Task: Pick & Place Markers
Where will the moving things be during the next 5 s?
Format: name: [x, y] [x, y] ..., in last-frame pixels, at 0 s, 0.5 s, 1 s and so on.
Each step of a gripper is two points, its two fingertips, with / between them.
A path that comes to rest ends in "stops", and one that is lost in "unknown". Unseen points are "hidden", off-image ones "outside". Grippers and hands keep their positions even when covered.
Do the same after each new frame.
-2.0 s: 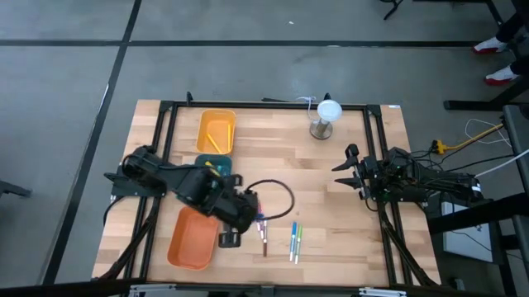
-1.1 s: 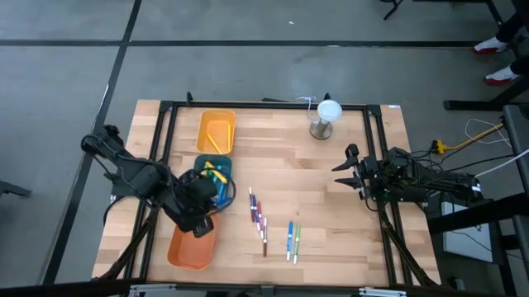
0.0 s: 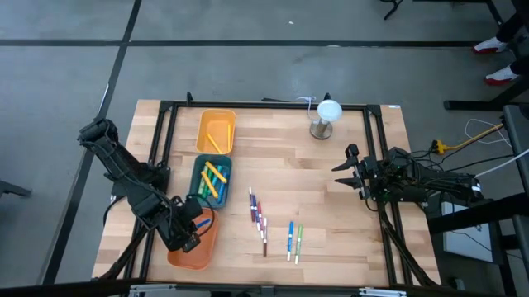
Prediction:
pink marker: [261, 220] [261, 220] [261, 220] [261, 220] [261, 220] [261, 220] [261, 220] [262, 220] [268, 221] [275, 221] [278, 222]
purple marker: [256, 213] [256, 213] [256, 213] [256, 213] [256, 213] [256, 213] [256, 213] [259, 212] [266, 212] [273, 213] [276, 213]
brown marker: [265, 237] [265, 237] [265, 237] [265, 237] [265, 237] [265, 237] [265, 237] [265, 237] [270, 237] [276, 239] [279, 239]
robot's left gripper: [197, 228]/[197, 230] [195, 225]/[196, 229] [215, 221]/[216, 225] [238, 201]/[237, 205] [243, 196]/[240, 200] [248, 200]/[245, 202] [255, 206]/[252, 208] [253, 207]/[251, 208] [256, 206]/[255, 207] [262, 200]/[261, 201] [254, 197]/[253, 198]

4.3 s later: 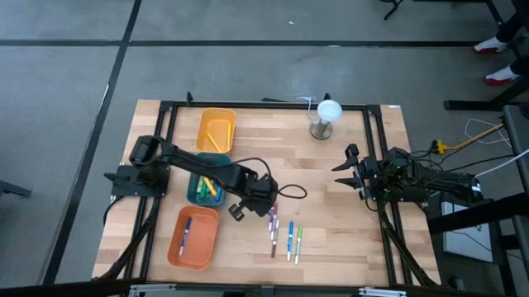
dark red marker: hidden hidden hidden [225, 196] hidden hidden hidden [190, 238] [197, 242] [207, 243] [210, 242]
purple marker: [272, 213] [275, 213] [277, 213] [280, 214] [274, 213] [268, 212] [261, 211] [252, 211] [243, 212] [233, 213] [229, 214]
robot's left gripper: [262, 203]/[261, 204] [258, 198]/[257, 199] [247, 194]/[246, 195] [230, 197]/[230, 198] [204, 221]/[204, 223] [196, 229]/[197, 231] [188, 239]/[189, 239] [192, 236]/[193, 236] [191, 235]/[196, 236] [208, 234]/[214, 236] [253, 225]/[255, 229]

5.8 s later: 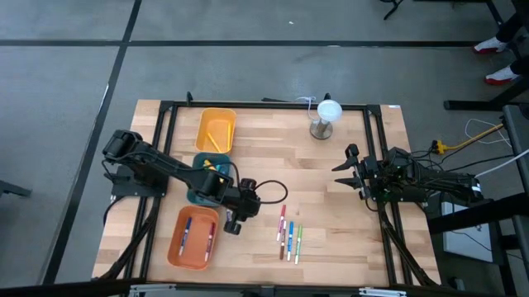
pink marker: [282, 223] [282, 223] [282, 223] [281, 223] [279, 225] [278, 225] [277, 223] [275, 218] [276, 212] [266, 209] [248, 207]
brown marker: [283, 240] [283, 240] [283, 240] [283, 240] [283, 240] [281, 238] [277, 234] [275, 233] stops
robot's left gripper: [256, 211]/[254, 216] [267, 207]/[266, 213] [292, 212]/[292, 217] [290, 209]/[294, 213] [284, 213]/[287, 216] [282, 217]/[286, 220] [279, 215]/[282, 219] [279, 213]/[280, 214] [283, 206]/[284, 207] [280, 205]/[281, 206] [251, 204]/[252, 205]

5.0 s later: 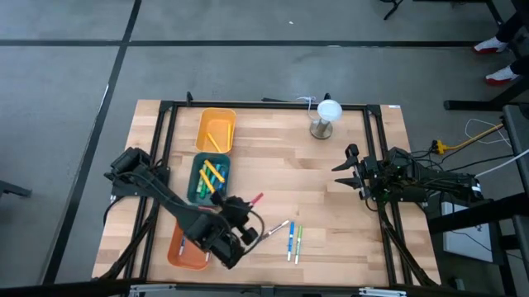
pink marker: [248, 207] [231, 211] [215, 215] [200, 221] [194, 233] [194, 233] [194, 233] [194, 233] hidden hidden [194, 233]
robot's left gripper: [251, 204]/[252, 205] [227, 212]/[228, 213] [205, 217]/[206, 218] [199, 220]/[200, 220] [196, 233]/[197, 234] [195, 238]/[197, 239] [195, 228]/[196, 229] [193, 227]/[198, 230] [197, 226]/[203, 230] [218, 213]/[224, 218] [242, 193]/[247, 197]

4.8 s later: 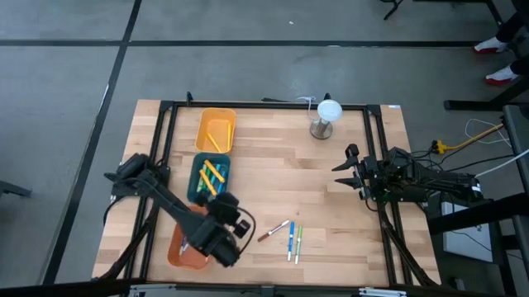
robot's left gripper: [232, 198]/[237, 202] [253, 195]/[258, 198] [243, 208]/[248, 209] [238, 215]/[243, 216] [235, 221]/[239, 223] [232, 222]/[236, 223] [229, 223]/[234, 224] [229, 221]/[234, 222] [229, 222]/[234, 223] [227, 222]/[232, 223] [233, 224]/[234, 225]

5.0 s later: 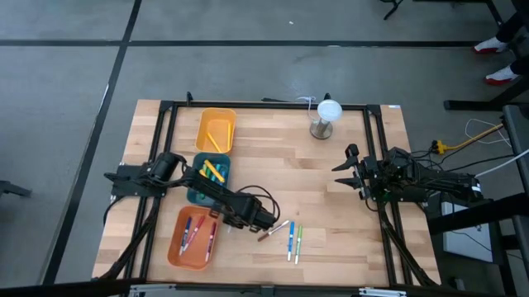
purple marker: [233, 214] [249, 216] hidden [289, 196] [292, 194] [294, 190] [297, 183] [295, 186] [279, 193] [265, 207] [252, 220]
robot's left gripper: [233, 224]/[234, 225] [247, 224]/[248, 224] [273, 208]/[274, 209] [285, 203]/[286, 204] [292, 200]/[293, 201] [295, 197]/[296, 198] [292, 187]/[293, 189] [291, 191]/[292, 192] [274, 201]/[275, 202] [256, 213]/[257, 214] [247, 231]/[248, 232]

